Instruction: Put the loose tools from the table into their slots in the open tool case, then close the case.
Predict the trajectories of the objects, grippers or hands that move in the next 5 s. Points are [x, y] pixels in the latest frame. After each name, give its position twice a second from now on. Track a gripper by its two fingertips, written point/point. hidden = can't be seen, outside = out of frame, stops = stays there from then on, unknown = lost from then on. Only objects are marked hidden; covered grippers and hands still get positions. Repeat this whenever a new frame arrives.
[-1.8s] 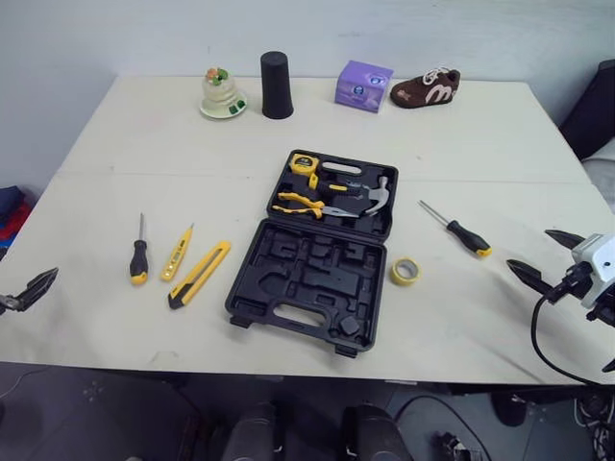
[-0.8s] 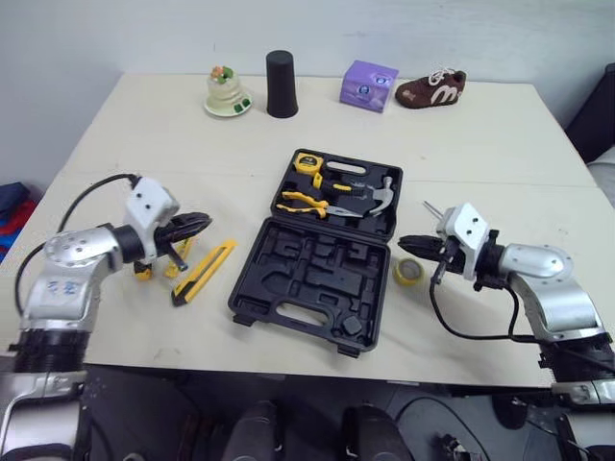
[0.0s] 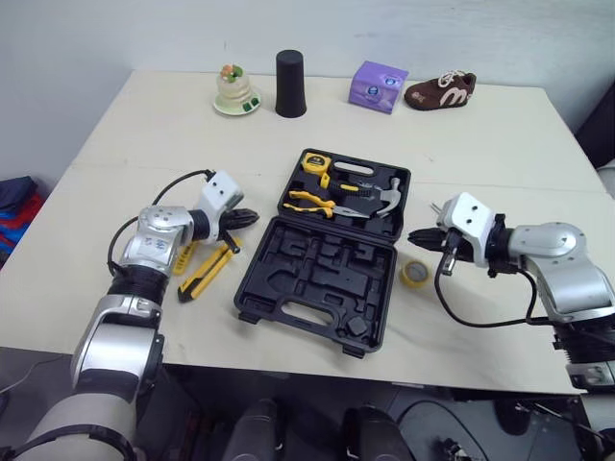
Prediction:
black tool case: [327, 250] [324, 249] [325, 249] [321, 256] [317, 264] [319, 268] [320, 269] [314, 270] [323, 268] stops
black and yellow screwdriver: hidden hidden [145, 247] [141, 252] [143, 252] hidden [143, 253] [135, 257] [146, 251] stops
black and yellow screwdriver: [471, 236] [468, 234] hidden hidden [463, 233] [463, 233] [464, 234] [455, 231] [465, 236] stops
yellow voltage tester pen: [187, 249] hidden hidden hidden [180, 252] [180, 253] [181, 253] [173, 256] [184, 251] stops
yellow utility knife: [209, 270] [206, 271] [204, 272] [201, 273] [201, 273] [201, 273] [202, 273] [195, 277] [205, 272] stops
left gripper: [257, 212]/[259, 217] [273, 210]/[274, 215] [273, 216]/[274, 221] [264, 230]/[265, 235] [256, 240]/[257, 245] [200, 222]/[209, 234] outside outside [44, 277]/[98, 282] [77, 268]/[125, 274] [119, 258]/[159, 262]
right gripper: [409, 233]/[407, 239] [399, 245]/[396, 250] [393, 241]/[392, 247] [386, 244]/[386, 249] [383, 244]/[383, 249] [432, 221]/[423, 239] [560, 249]/[535, 272] [580, 251]/[542, 276] [476, 216]/[451, 259] [433, 207]/[415, 258] [408, 203]/[394, 259]

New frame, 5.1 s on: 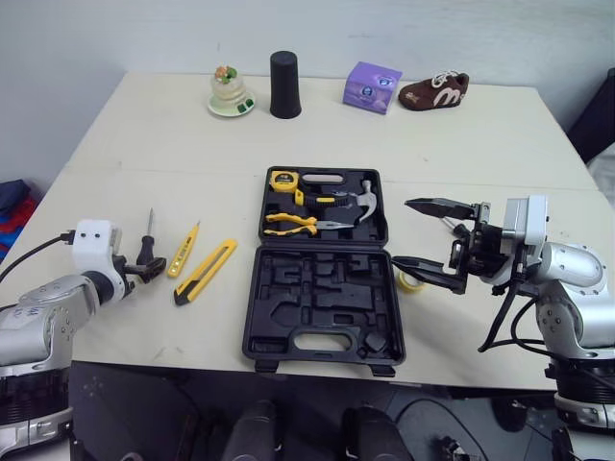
black and yellow screwdriver: [147, 250] [141, 245] [217, 212] [295, 245] [312, 256] [310, 259] [309, 261] [309, 263] [309, 266] stops
left gripper: [127, 255]/[165, 260] [132, 253]/[153, 255] [207, 211]/[219, 230] [282, 240]/[282, 256] [300, 250]/[298, 262] [315, 220]/[312, 251] [320, 221]/[317, 249] [316, 252]/[316, 258] [320, 259]/[319, 264] [254, 271]/[264, 276] [95, 289]/[129, 294]
right gripper: [404, 203]/[390, 259] [414, 204]/[400, 262] [447, 216]/[429, 271] [461, 236]/[443, 289] [459, 242]/[440, 296] [458, 237]/[438, 291] [458, 239]/[437, 291] [459, 247]/[438, 296] [458, 245]/[436, 293] [490, 249]/[466, 290] [568, 277]/[544, 303]

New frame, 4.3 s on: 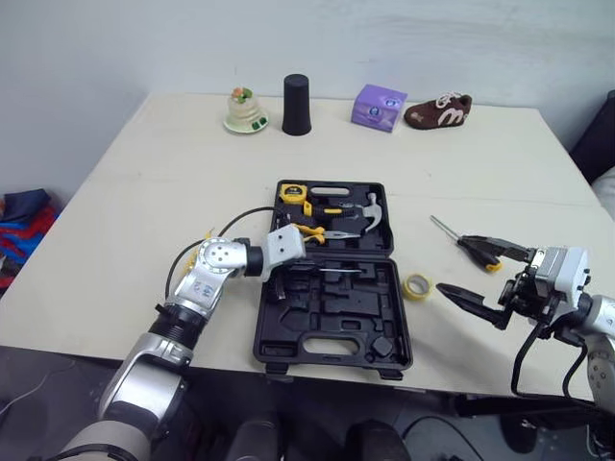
black tool case: [332, 277] [330, 275] [327, 274] [323, 273] [324, 273] [322, 273] [321, 272] [316, 272] stops
black and yellow screwdriver: [308, 268] [307, 267] [305, 266] [301, 266] [300, 267] [298, 266] [296, 266] [291, 266] stops
black and yellow screwdriver: [471, 248] [469, 245] [468, 242] [463, 239] [463, 237] [462, 236] [451, 223] [407, 220] [350, 262] [336, 275] [336, 278]
yellow voltage tester pen: [196, 255] [193, 255] [189, 255] [184, 258] [184, 258] hidden hidden [172, 260] stops
yellow utility knife: hidden hidden [210, 276] [205, 279] [204, 279] [201, 278] [200, 279] [193, 281] stops
left gripper: [318, 264]/[318, 269] [159, 282]/[183, 287] [0, 300]/[48, 305] [99, 216]/[144, 245] [260, 237]/[271, 294] [278, 243]/[288, 304] [271, 245]/[281, 306] [246, 249]/[257, 308] [223, 270]/[236, 323] [218, 271]/[232, 324] [218, 273]/[233, 326]
right gripper: [458, 238]/[435, 285] [537, 266]/[513, 298] [613, 293]/[591, 311] [553, 230]/[508, 251] [499, 244]/[468, 264] [482, 237]/[458, 253] [464, 223]/[449, 239] [420, 217]/[410, 235] [354, 256]/[347, 268] [337, 268]/[331, 278] [337, 266]/[332, 277]

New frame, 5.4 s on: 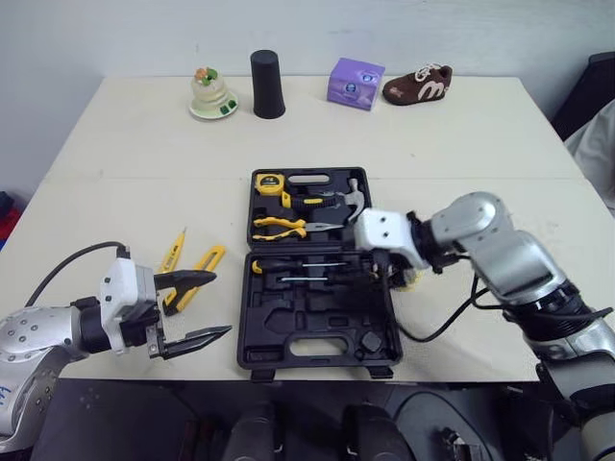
yellow voltage tester pen: [172, 259] [169, 259] [169, 260] [169, 261] [169, 262] [167, 264] [165, 265] [165, 245] [165, 225] [191, 225] [293, 290]
left gripper: [217, 276]/[233, 327] [218, 276]/[233, 328] [219, 279]/[234, 332] [182, 273]/[207, 320] [47, 249]/[102, 268] [65, 249]/[117, 262] [83, 249]/[133, 256] [108, 237]/[145, 245] [133, 225]/[158, 233] [179, 229]/[191, 239] [281, 281]/[283, 300]
right gripper: [338, 263]/[332, 276] [326, 274]/[324, 280] [324, 273]/[322, 280] [352, 266]/[347, 278] [467, 227]/[447, 259] [459, 215]/[436, 255] [451, 204]/[426, 251] [434, 206]/[413, 258] [416, 208]/[400, 264] [406, 218]/[394, 277] [422, 249]/[414, 307]

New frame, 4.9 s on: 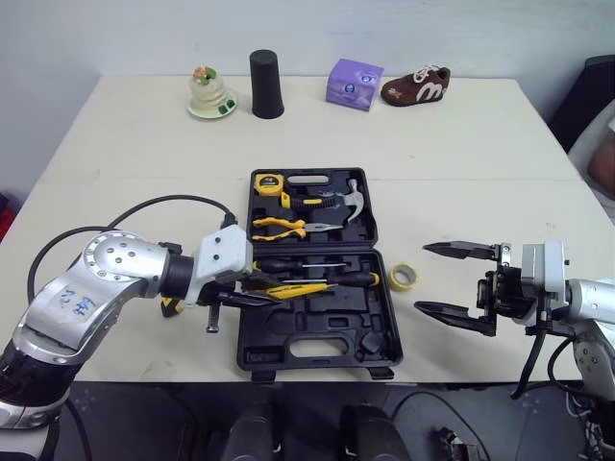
left gripper: [280, 281]/[283, 301] [286, 281]/[285, 299] [289, 283]/[289, 300] [297, 279]/[294, 303] [301, 282]/[299, 297] [306, 284]/[305, 290] [303, 290]/[302, 295] [299, 274]/[299, 287] [62, 272]/[98, 298] [20, 311]/[32, 327] [122, 279]/[161, 303]
right gripper: [422, 247]/[414, 304] [421, 259]/[411, 317] [424, 267]/[413, 324] [422, 262]/[410, 320] [420, 261]/[408, 318] [418, 260]/[406, 316] [419, 265]/[407, 321] [438, 254]/[423, 307] [578, 254]/[539, 289] [588, 256]/[554, 289] [455, 215]/[432, 266]

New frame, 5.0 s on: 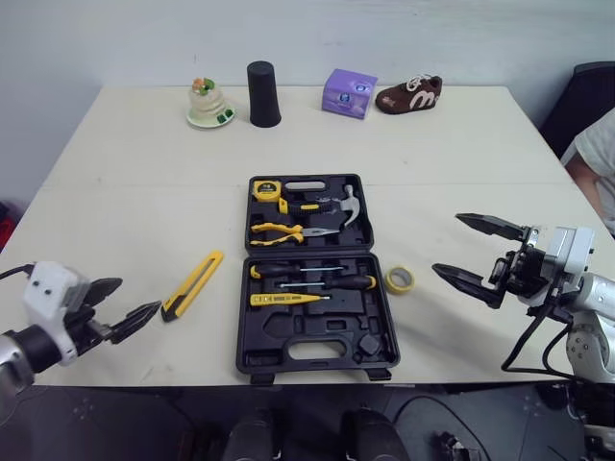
yellow utility knife: [192, 285] [196, 283] [192, 263] [267, 274] [311, 309] [315, 318] [320, 327] [322, 327] [319, 327] stops
left gripper: [122, 279]/[161, 303] [170, 280]/[195, 296] [184, 260]/[202, 275] [258, 270]/[264, 295] [303, 301]/[305, 325] [304, 309]/[307, 333] [317, 279]/[311, 326] [331, 310]/[328, 324] [330, 318]/[328, 324] [316, 293]/[310, 310] [194, 278]/[214, 296]
right gripper: [455, 215]/[432, 266] [431, 245]/[416, 298] [425, 256]/[412, 310] [431, 256]/[418, 310] [435, 265]/[421, 319] [438, 269]/[423, 323] [440, 271]/[426, 324] [440, 269]/[424, 321] [442, 273]/[425, 324] [471, 268]/[452, 316] [539, 260]/[521, 298]

